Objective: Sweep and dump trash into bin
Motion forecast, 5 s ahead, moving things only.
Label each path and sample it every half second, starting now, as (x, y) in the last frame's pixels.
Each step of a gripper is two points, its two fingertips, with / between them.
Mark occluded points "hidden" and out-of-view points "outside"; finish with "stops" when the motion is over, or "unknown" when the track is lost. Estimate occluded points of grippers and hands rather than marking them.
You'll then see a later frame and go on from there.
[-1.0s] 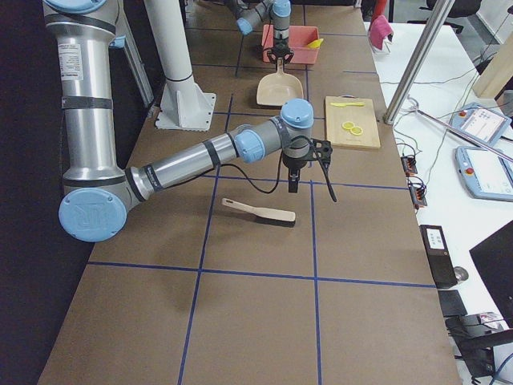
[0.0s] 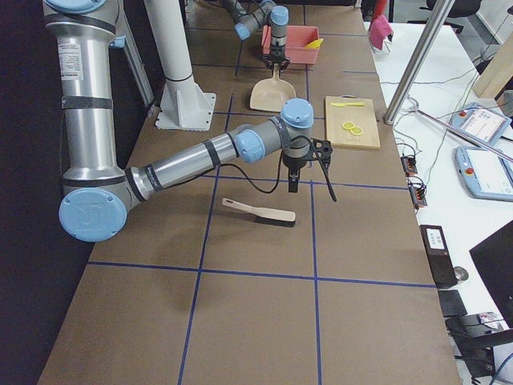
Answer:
robot's left gripper: (279, 77)/(273, 76) (278, 78)/(272, 78) (283, 76)/(267, 75) (287, 58)/(271, 59) (297, 39)/(284, 47) (303, 17)/(295, 28) outside/(298, 9) outside outside stops
robot's right gripper: (295, 168)/(293, 191) (295, 168)/(293, 191) (295, 169)/(294, 191) (296, 166)/(295, 188) (299, 164)/(298, 187) (304, 168)/(303, 191) (298, 191)/(300, 216) (275, 221)/(275, 248) (269, 229)/(269, 257) stops

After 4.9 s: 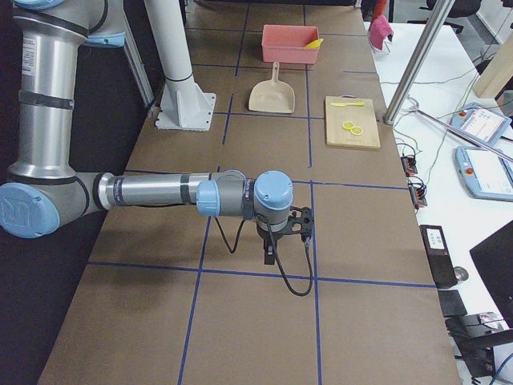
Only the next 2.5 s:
robot's right gripper: (271, 230)/(270, 258) (269, 236)/(267, 264) (269, 243)/(268, 271) stops

